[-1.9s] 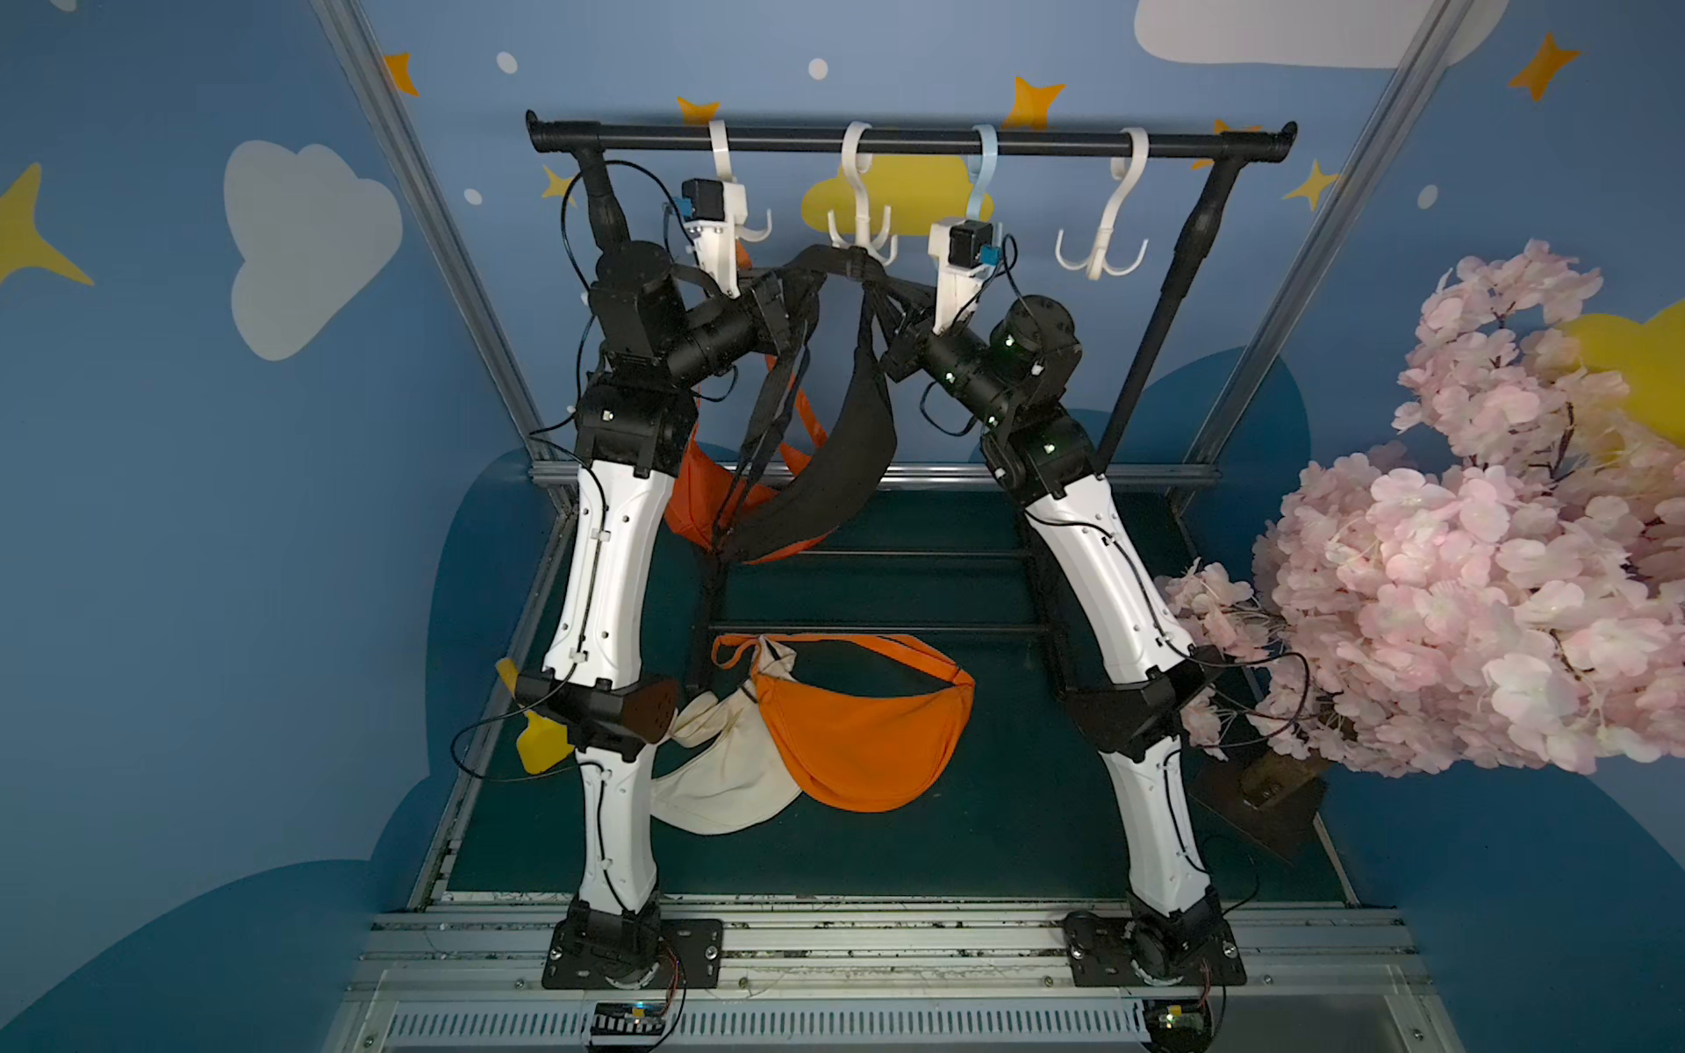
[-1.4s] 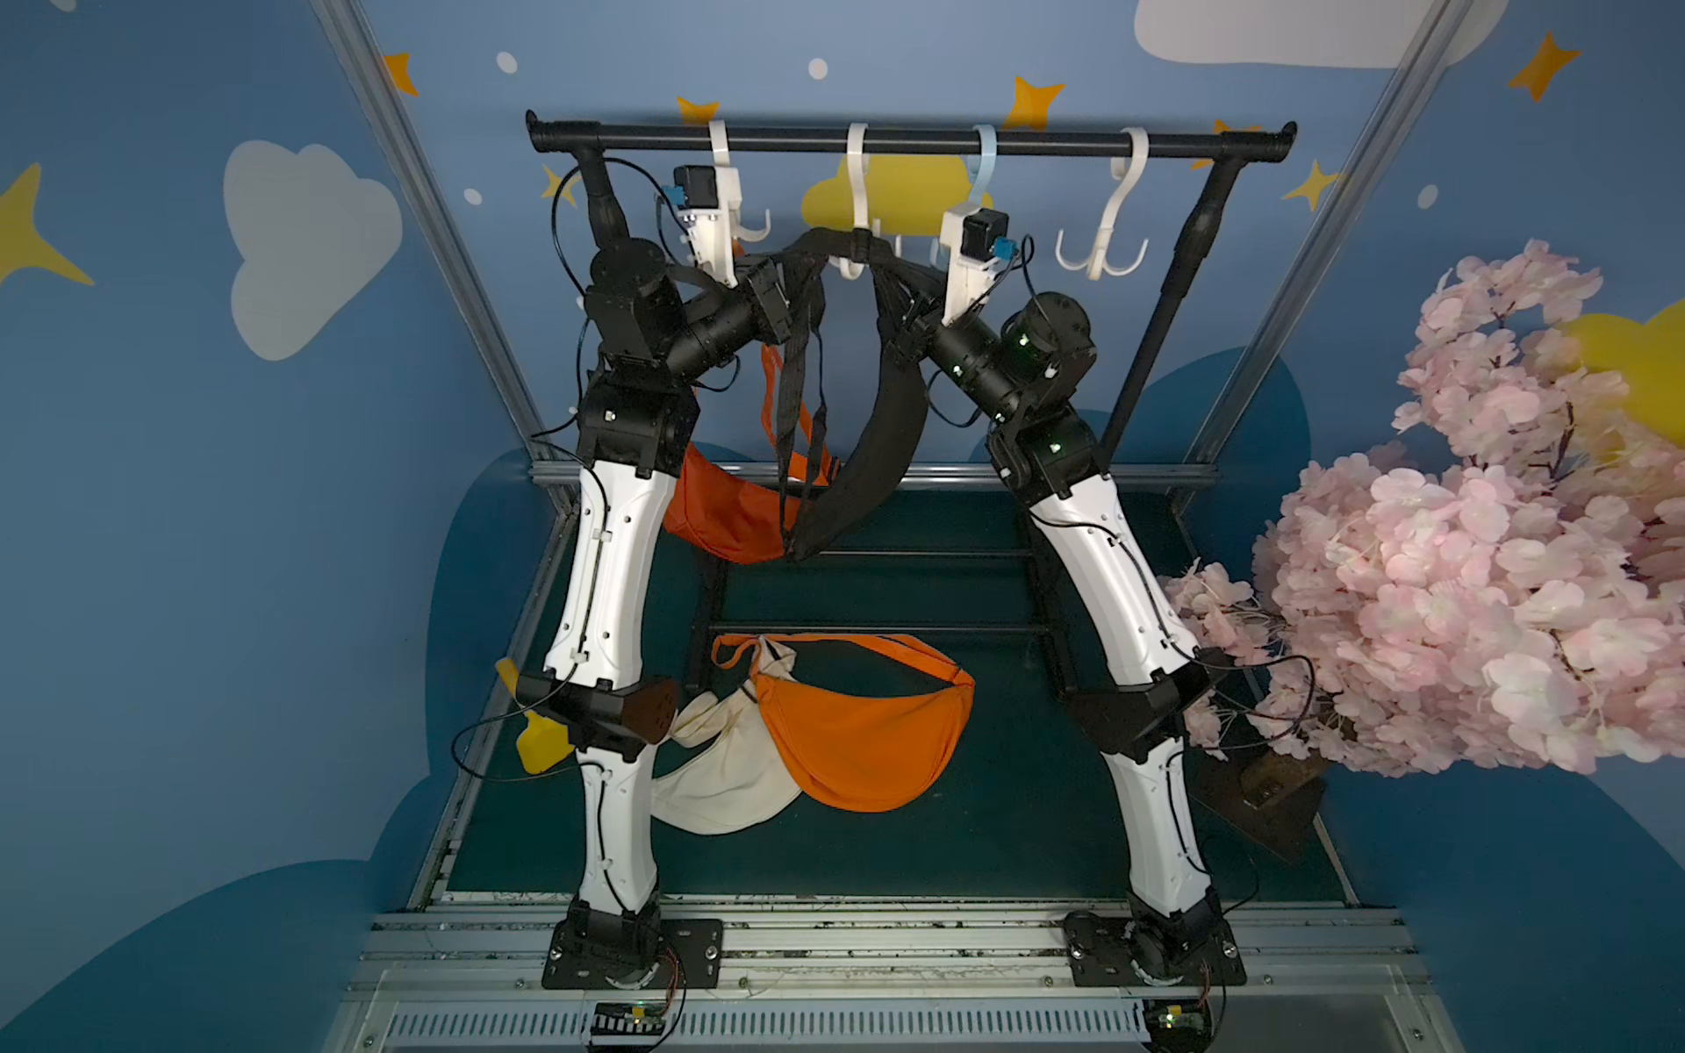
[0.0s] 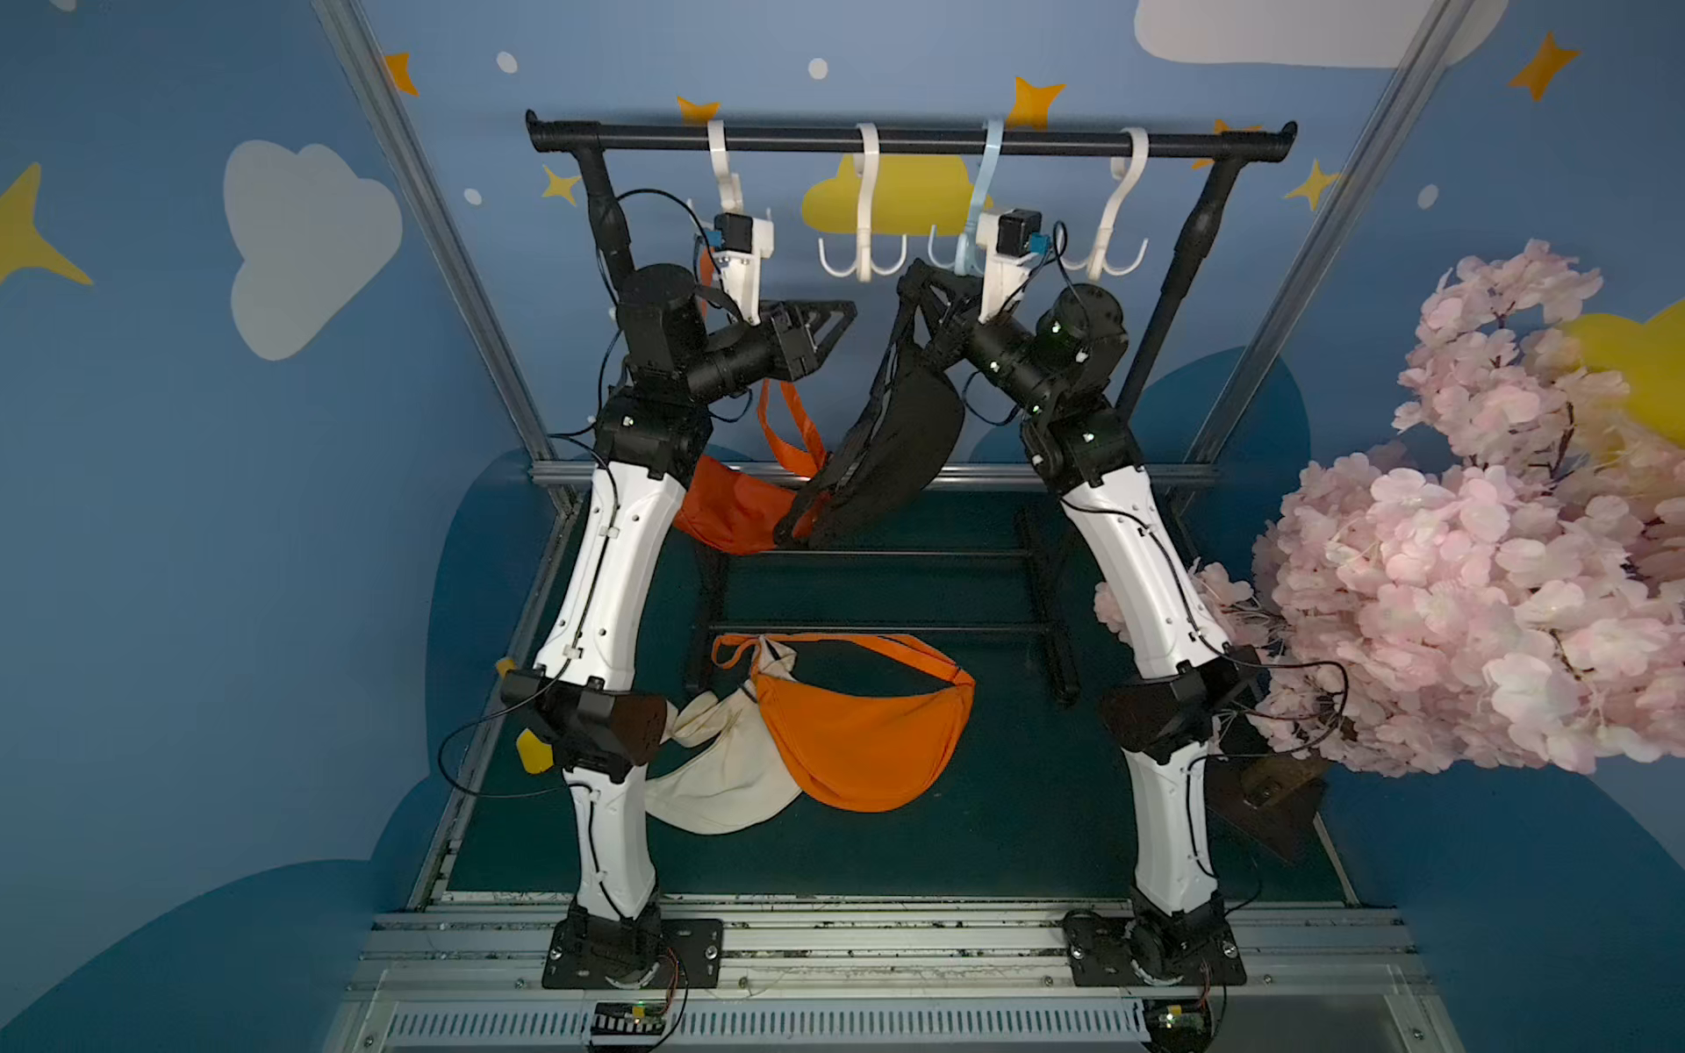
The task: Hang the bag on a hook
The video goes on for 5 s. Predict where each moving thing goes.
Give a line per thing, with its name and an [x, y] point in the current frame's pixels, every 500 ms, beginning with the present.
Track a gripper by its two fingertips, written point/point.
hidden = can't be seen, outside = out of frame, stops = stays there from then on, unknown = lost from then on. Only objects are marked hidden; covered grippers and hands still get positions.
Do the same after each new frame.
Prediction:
black sling bag: [882, 437] [900, 469] [856, 508] [874, 526] [887, 534] [850, 548] [855, 533] [863, 526] [875, 550] [849, 549] [866, 505]
robot's left gripper: [831, 309]/[854, 309] [846, 415]/[883, 428] [823, 468]/[866, 482] [808, 495]/[853, 519] [797, 492]/[841, 521] [809, 483]/[844, 507] [824, 459]/[824, 459] [814, 421]/[854, 454] [822, 440]/[860, 480] [839, 444]/[856, 463] [829, 366]/[829, 366]
robot's right gripper: [908, 271]/[908, 271] [895, 298]/[895, 298] [869, 353]/[869, 353] [879, 376]/[879, 376] [872, 393]/[872, 393] [864, 403]/[864, 403] [870, 408]/[871, 408] [875, 370]/[875, 370] [860, 400]/[860, 400] [855, 413]/[855, 413] [878, 387]/[878, 387]

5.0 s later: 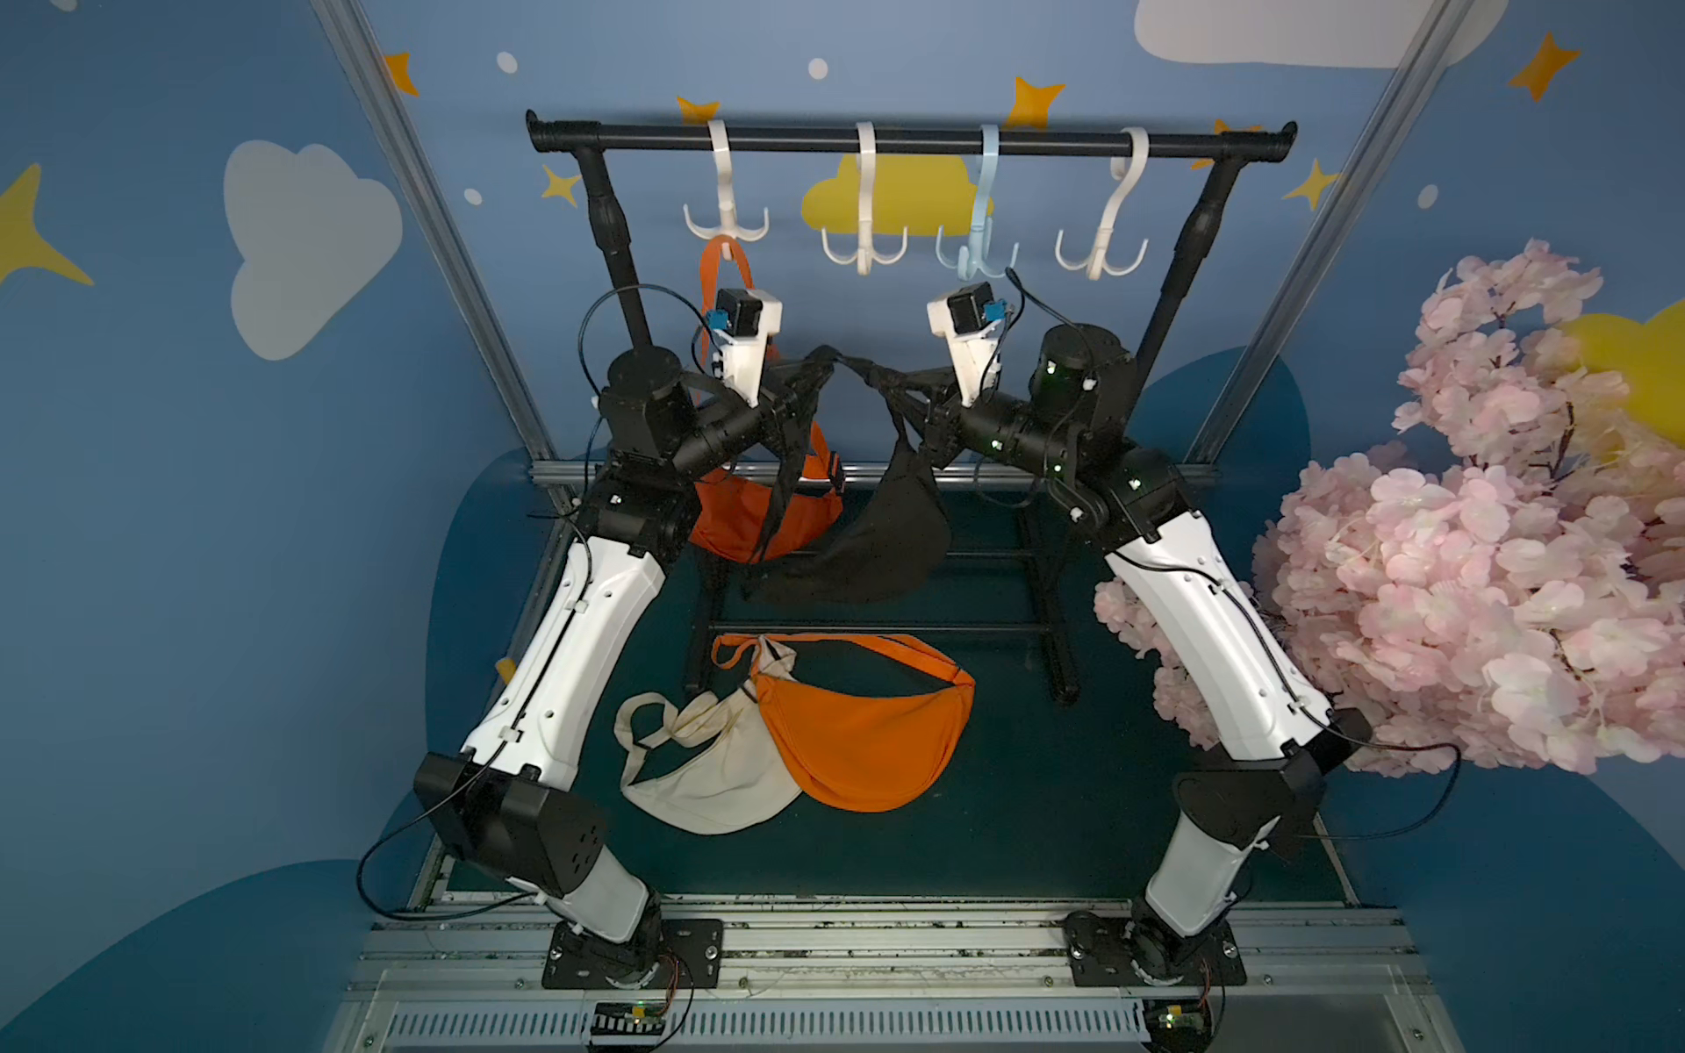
black sling bag: [866, 505] [864, 442] [881, 417] [869, 399] [881, 394] [875, 392] [869, 390] [869, 396] [868, 405] [866, 424] [867, 452]
robot's left gripper: [829, 366]/[829, 366] [842, 262]/[843, 262] [841, 270]/[842, 270] [845, 254]/[845, 254] [847, 254]/[848, 254] [847, 254]/[847, 254] [842, 249]/[842, 249] [831, 236]/[832, 236] [825, 254]/[825, 254] [806, 289]/[838, 290] [813, 320]/[853, 344]
robot's right gripper: [878, 387]/[878, 387] [900, 301]/[900, 301] [902, 264]/[902, 264] [923, 241]/[923, 241] [922, 234]/[923, 234] [923, 228]/[923, 228] [921, 227]/[921, 227] [919, 226]/[919, 226] [908, 248]/[908, 248] [912, 290]/[917, 289] [901, 375]/[933, 361]

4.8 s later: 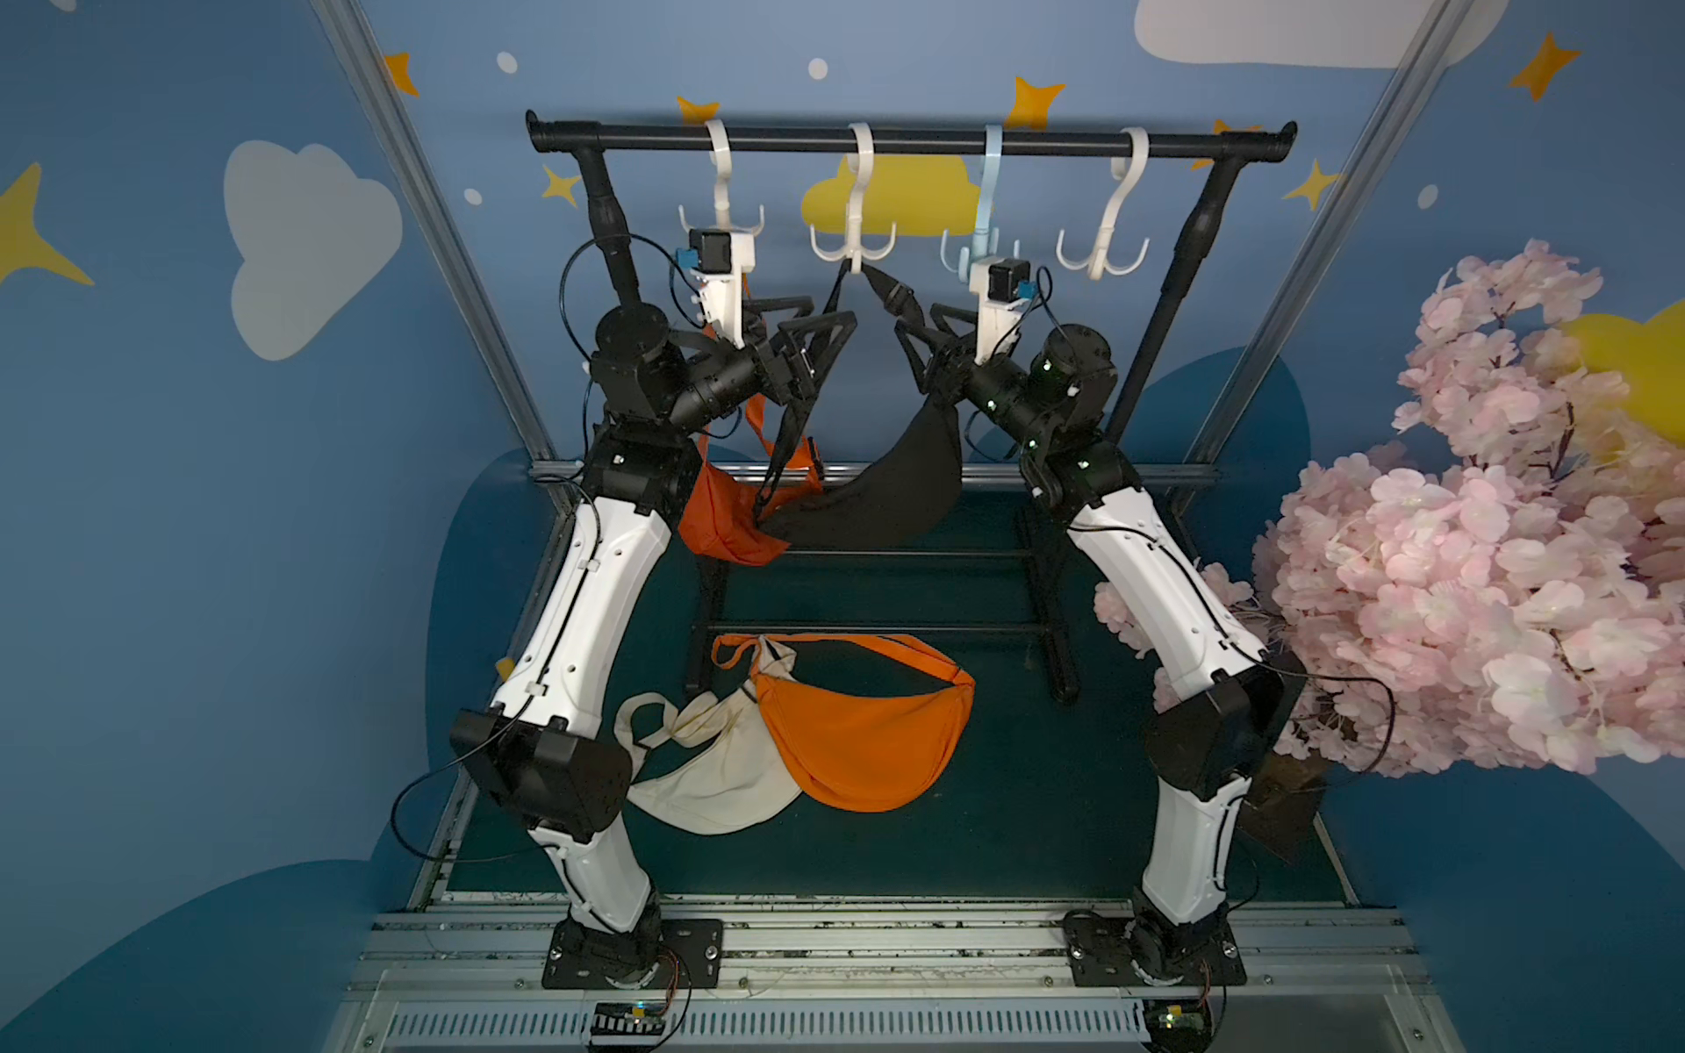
bright orange sling bag: [858, 727] [858, 727] [858, 727] [858, 727] [858, 729] [858, 729] [858, 716] [854, 705] [855, 700] [908, 656] [958, 584]
robot's left gripper: [813, 302]/[852, 317] [792, 370]/[837, 398] [747, 464]/[800, 488] [729, 521]/[784, 539] [728, 534]/[783, 548] [729, 553]/[783, 565] [771, 603]/[816, 621] [826, 597]/[875, 627] [800, 552]/[855, 578] [847, 532]/[847, 532] [885, 475]/[885, 475]
robot's right gripper: [899, 324]/[930, 311] [904, 489]/[934, 477] [929, 633]/[954, 623] [933, 671]/[952, 664] [934, 671]/[953, 664] [933, 661]/[934, 661] [924, 609]/[924, 609] [906, 595]/[906, 595] [917, 599]/[917, 599] [947, 568]/[947, 568] [989, 456]/[989, 456]

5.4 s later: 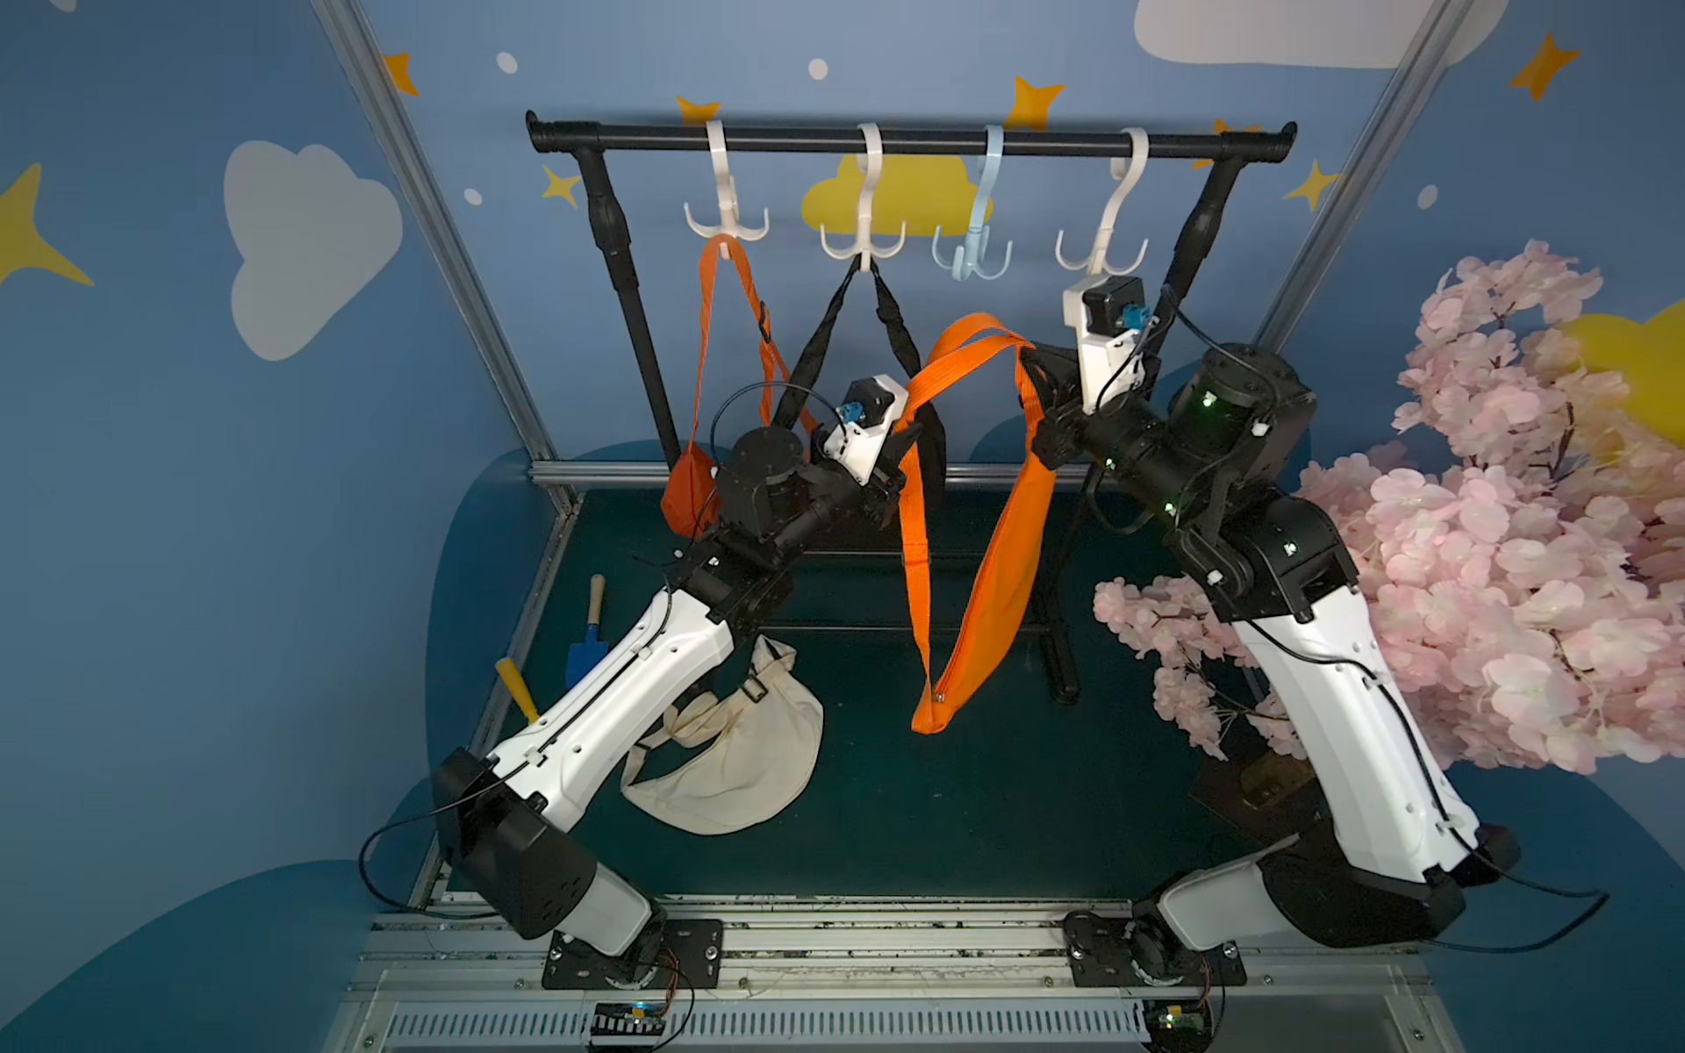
bright orange sling bag: [979, 526] [1008, 421] [1004, 401] [992, 403] [938, 449] [937, 452] [946, 443] [929, 458] [948, 440] [943, 442] [937, 453]
robot's left gripper: [918, 427]/[918, 428] [943, 326]/[943, 326] [933, 291]/[933, 291] [925, 327]/[925, 327] [906, 362]/[955, 396] [873, 355]/[939, 408] [714, 496]/[795, 523] [575, 587]/[661, 581] [574, 595]/[660, 586] [576, 595]/[661, 586] [607, 587]/[690, 583]
robot's right gripper: [1023, 353]/[1023, 353] [1047, 264]/[1048, 263] [1032, 247]/[1032, 247] [1018, 273]/[1018, 273] [989, 319]/[1007, 312] [969, 451]/[1013, 426] [810, 652]/[837, 616] [699, 743]/[712, 705] [696, 741]/[709, 707] [726, 712]/[726, 711] [736, 660]/[750, 630]

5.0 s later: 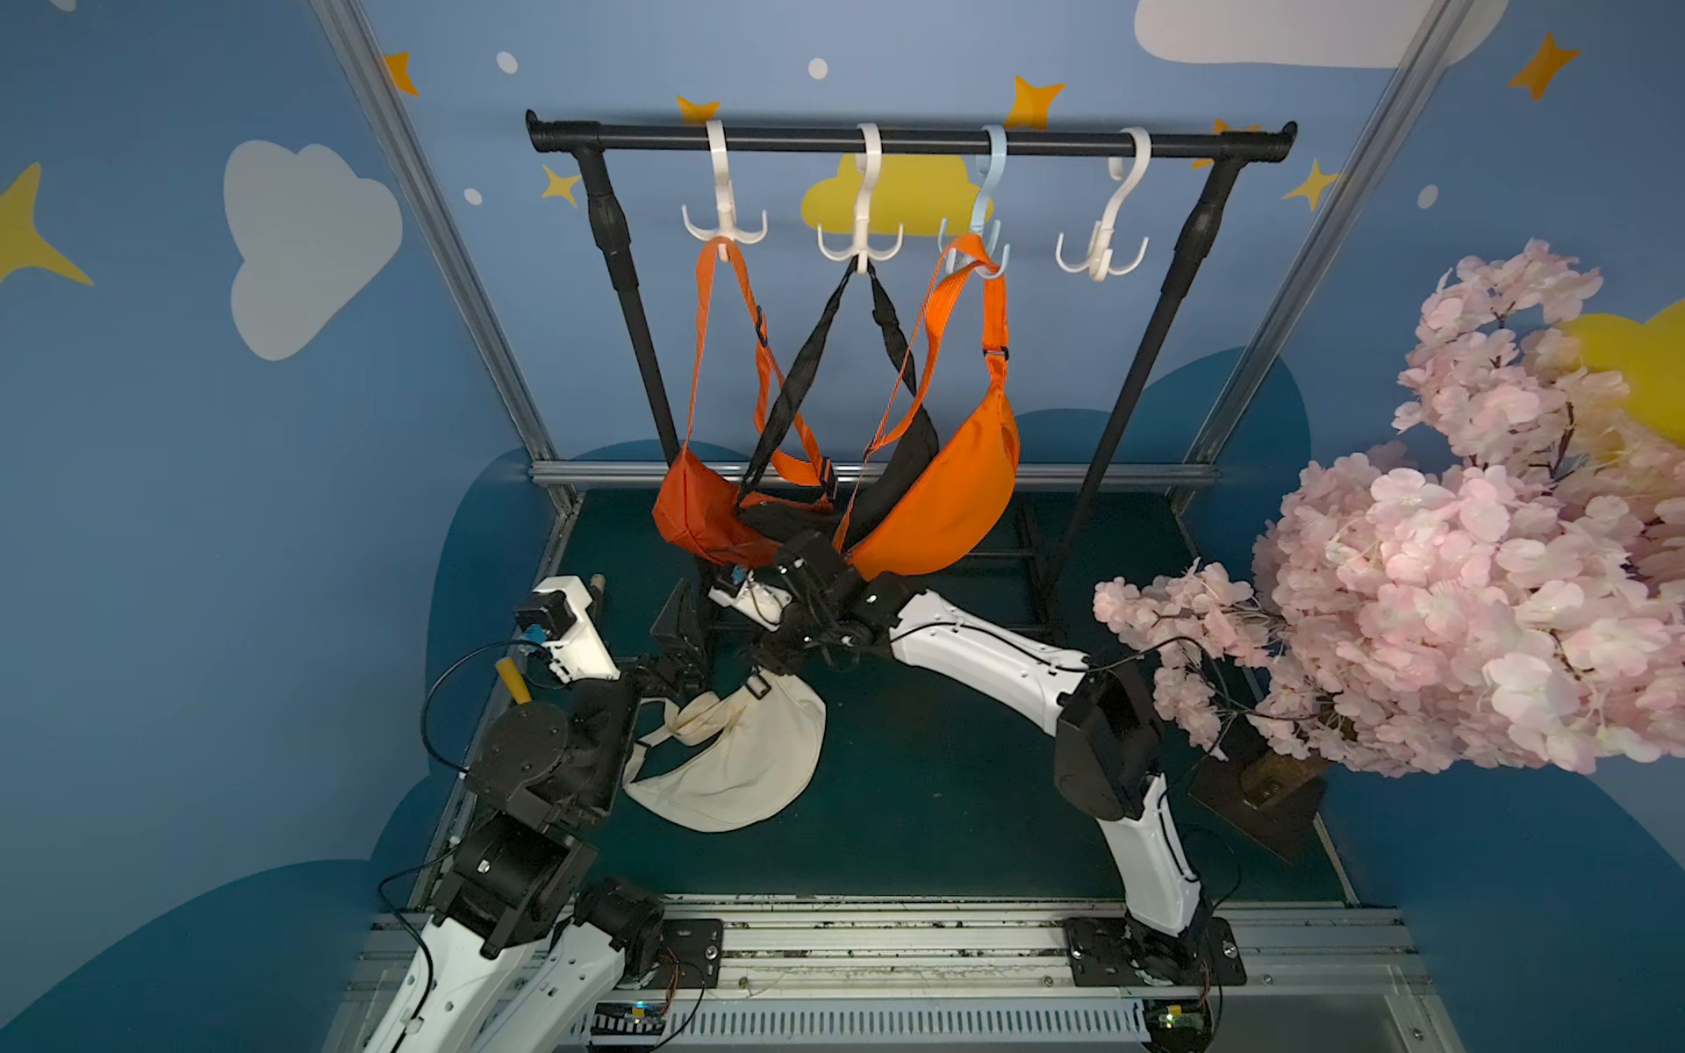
cream sling bag: [732, 750] [727, 750] [735, 749] [771, 740] [808, 708] [829, 703] [869, 684] [942, 605] [1032, 530] [1056, 485] [1040, 442]
robot's left gripper: [606, 587]/[690, 583] [591, 591]/[676, 586] [591, 592]/[676, 587] [600, 589]/[685, 588] [735, 594]/[802, 613] [770, 597]/[831, 624] [825, 536]/[827, 537] [931, 497]/[932, 498] [1039, 373]/[1039, 373] [1069, 341]/[1070, 341] [1067, 324]/[1067, 325]
robot's right gripper: [736, 660]/[750, 631] [695, 755]/[708, 715] [694, 740]/[710, 701] [760, 692]/[760, 692] [828, 586]/[828, 586] [849, 584]/[849, 584] [899, 576]/[899, 576] [1030, 485]/[1030, 485] [1154, 346]/[1154, 346] [1181, 257]/[1181, 256] [1165, 229]/[1165, 229]

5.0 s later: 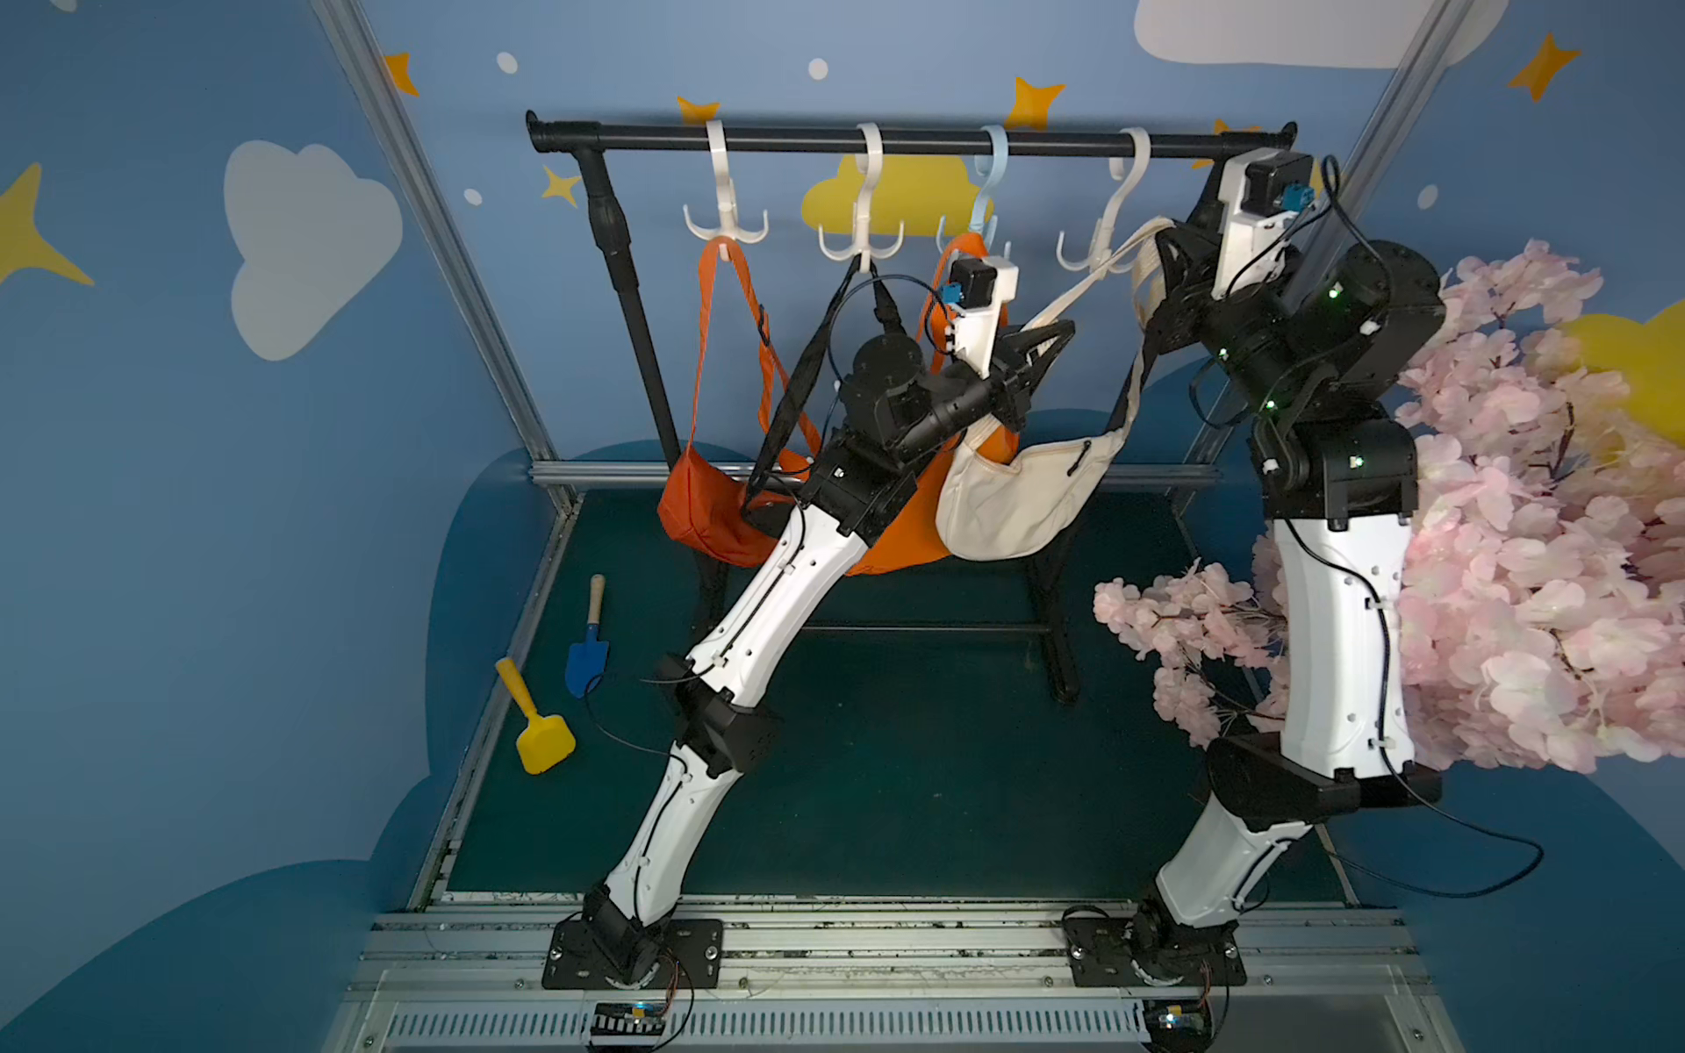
robot's left gripper: [1067, 324]/[1067, 325] [1047, 328]/[1047, 328] [1025, 341]/[1052, 353] [1036, 342]/[1080, 378] [1014, 372]/[1068, 432] [744, 554]/[823, 590] [625, 661]/[696, 654] [631, 651]/[695, 643] stops
robot's right gripper: [1165, 229]/[1165, 229] [1130, 239]/[1130, 239] [1138, 262]/[1154, 259] [1117, 290]/[1182, 274] [1057, 403]/[1113, 376] [972, 615]/[1018, 586] [1044, 642]/[1100, 634] [1061, 644]/[1115, 642] [1062, 636]/[1116, 634] [1067, 648]/[1122, 647] [1076, 633]/[1132, 636]

